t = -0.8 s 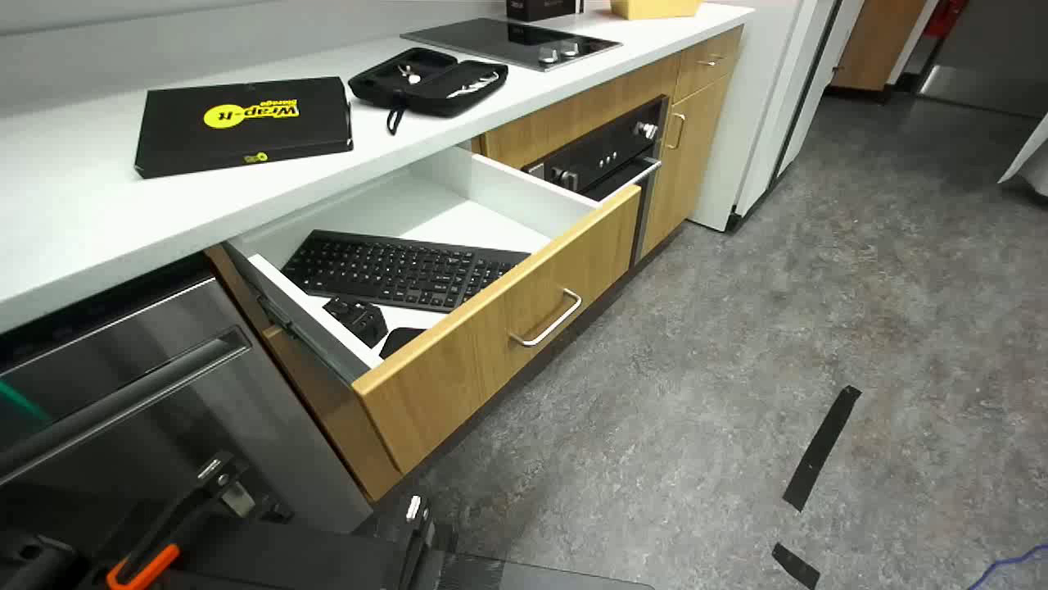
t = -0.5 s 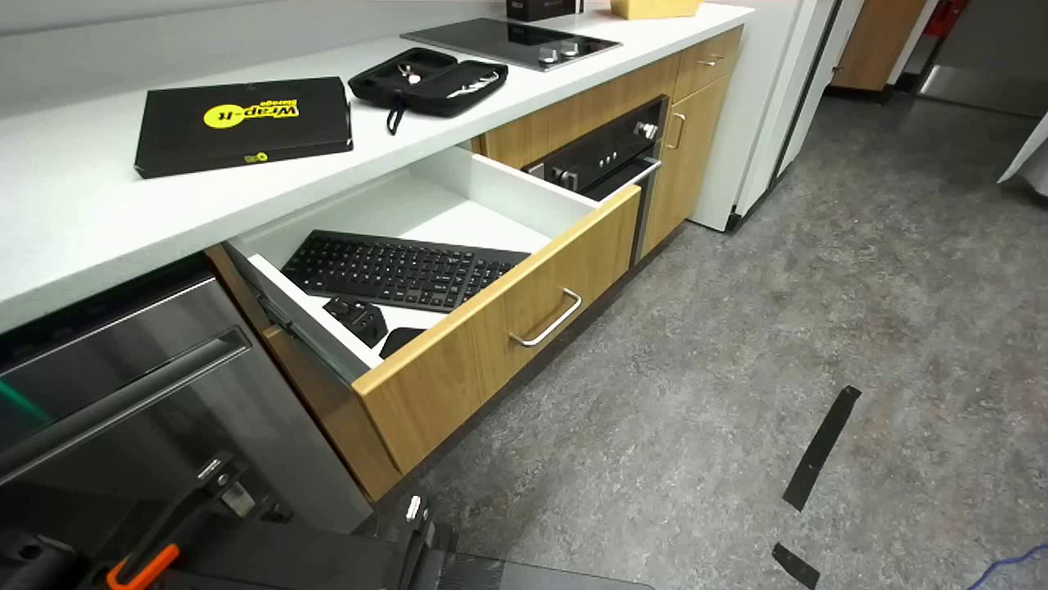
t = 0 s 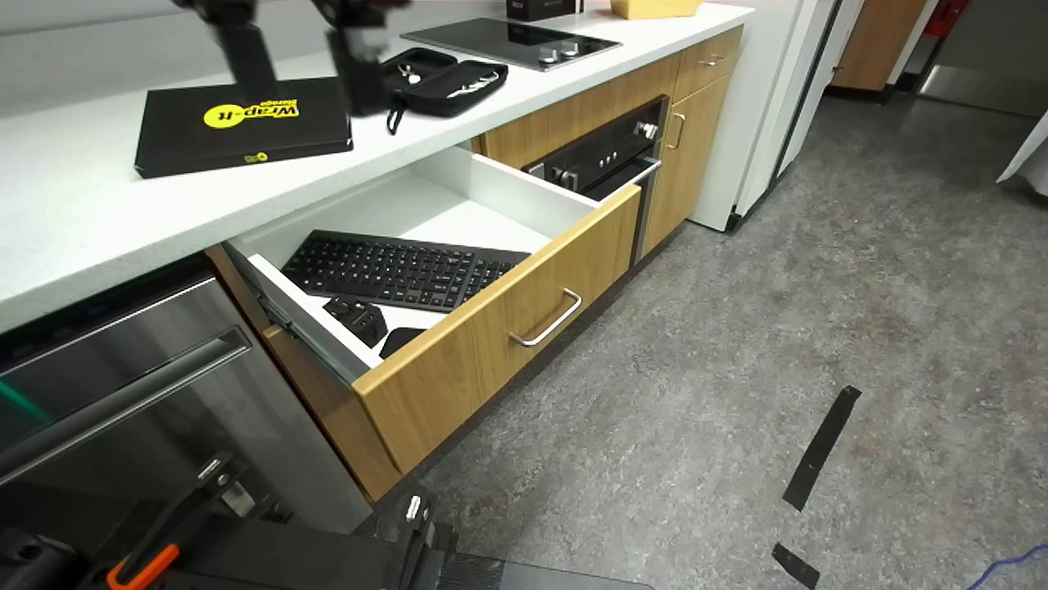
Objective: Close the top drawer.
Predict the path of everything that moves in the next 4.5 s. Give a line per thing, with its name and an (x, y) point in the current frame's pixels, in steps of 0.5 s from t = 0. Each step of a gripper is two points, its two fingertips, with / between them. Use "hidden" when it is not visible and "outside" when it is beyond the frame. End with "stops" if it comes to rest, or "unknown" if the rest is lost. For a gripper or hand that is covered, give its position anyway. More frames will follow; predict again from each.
wooden drawer with metal handle: (450, 292) (450, 292) (450, 292) (450, 292) (438, 286) (414, 275) (390, 264) (379, 258) (362, 246) (341, 231)
black keyboard: (409, 272) (409, 272) (409, 272) (409, 272) (396, 264) (371, 248) (346, 232) (335, 225) hidden hidden
small black device: (355, 320) (355, 320) (355, 320) (355, 320) (343, 310) (319, 291) (295, 272) (284, 264) hidden hidden
black two-finger gripper: (260, 100)/(370, 113) (406, 184)/(500, 217) (499, 228)/(581, 271) (587, 261)/(653, 309) (612, 275)/(665, 323) (560, 260)/(604, 302) (508, 245)/(543, 281) (490, 240)/(522, 275) (467, 231)/(497, 267) (439, 218)/(465, 256)

